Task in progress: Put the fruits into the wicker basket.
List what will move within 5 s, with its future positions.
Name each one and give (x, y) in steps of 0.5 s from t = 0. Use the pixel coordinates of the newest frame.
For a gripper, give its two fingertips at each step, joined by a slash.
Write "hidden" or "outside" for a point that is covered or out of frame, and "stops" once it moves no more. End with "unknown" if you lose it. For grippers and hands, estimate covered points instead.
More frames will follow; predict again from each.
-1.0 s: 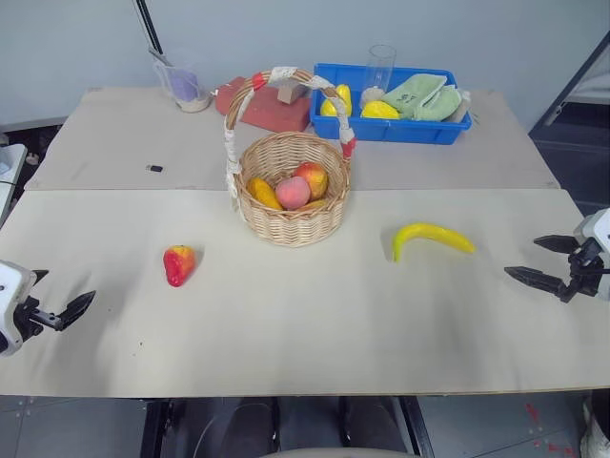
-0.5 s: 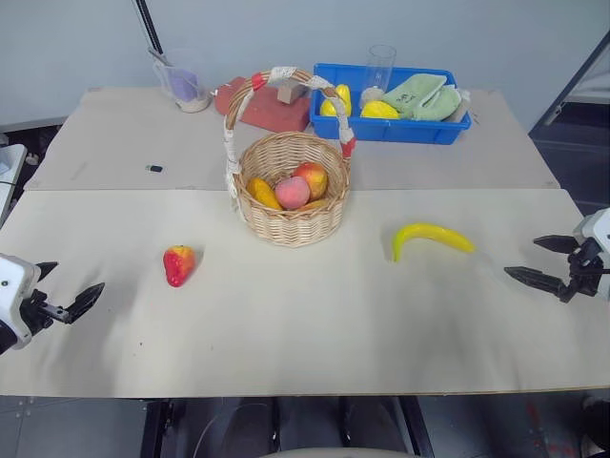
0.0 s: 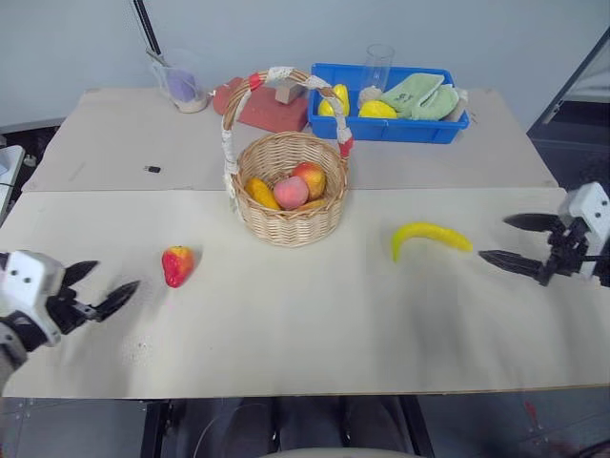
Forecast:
red-yellow pear: (178, 264) (179, 263) (179, 261) (234, 222) (273, 187) (270, 183) (267, 179) (265, 177) (265, 177) (265, 173) (270, 177)
yellow banana: (432, 236) (432, 236) (432, 236) (432, 236) (430, 235) (422, 232) (413, 228) (380, 207) (279, 147) (291, 161) (290, 172)
left gripper: (100, 261)/(140, 281) (147, 255)/(181, 269) (167, 255)/(195, 260) (224, 203)/(254, 222) (266, 145)/(298, 183) (259, 165)/(287, 207) (252, 185)/(276, 231) (232, 192)/(257, 238) (199, 169)/(232, 213) (197, 167)/(232, 210) (212, 184)/(242, 228)
right gripper: (502, 219)/(478, 252) (415, 219)/(411, 271) (373, 210)/(376, 270) (392, 194)/(385, 252) (405, 180)/(388, 231) (411, 195)/(398, 231) (418, 211)/(408, 230) (397, 203)/(389, 214) (307, 153)/(296, 160) (306, 138)/(280, 168) (359, 139)/(329, 166)

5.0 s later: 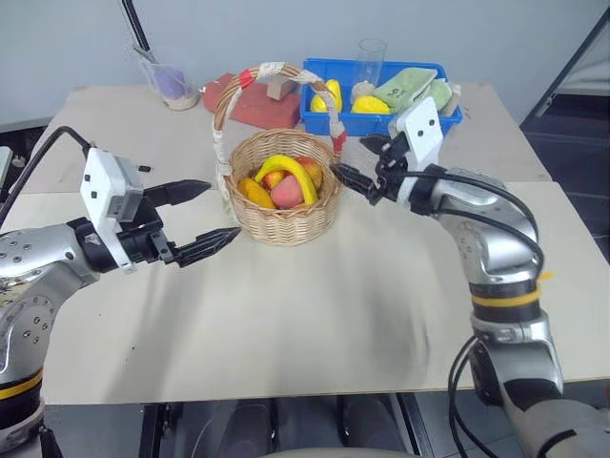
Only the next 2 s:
red-yellow pear: (270, 177) (270, 177) (316, 164) (372, 159) (385, 159)
yellow banana: (290, 172) (290, 172) (331, 160) (386, 155) (398, 156)
wicker basket: (281, 171) (281, 171) (329, 159) (388, 154) (399, 154)
left gripper: (212, 184)/(242, 228) (216, 183)/(245, 227) (229, 180)/(257, 223) (241, 181)/(270, 224) (243, 187)/(271, 228)
right gripper: (359, 139)/(329, 166) (347, 135)/(324, 148) (387, 135)/(377, 143) (447, 144)/(437, 149) (485, 154)/(442, 170)

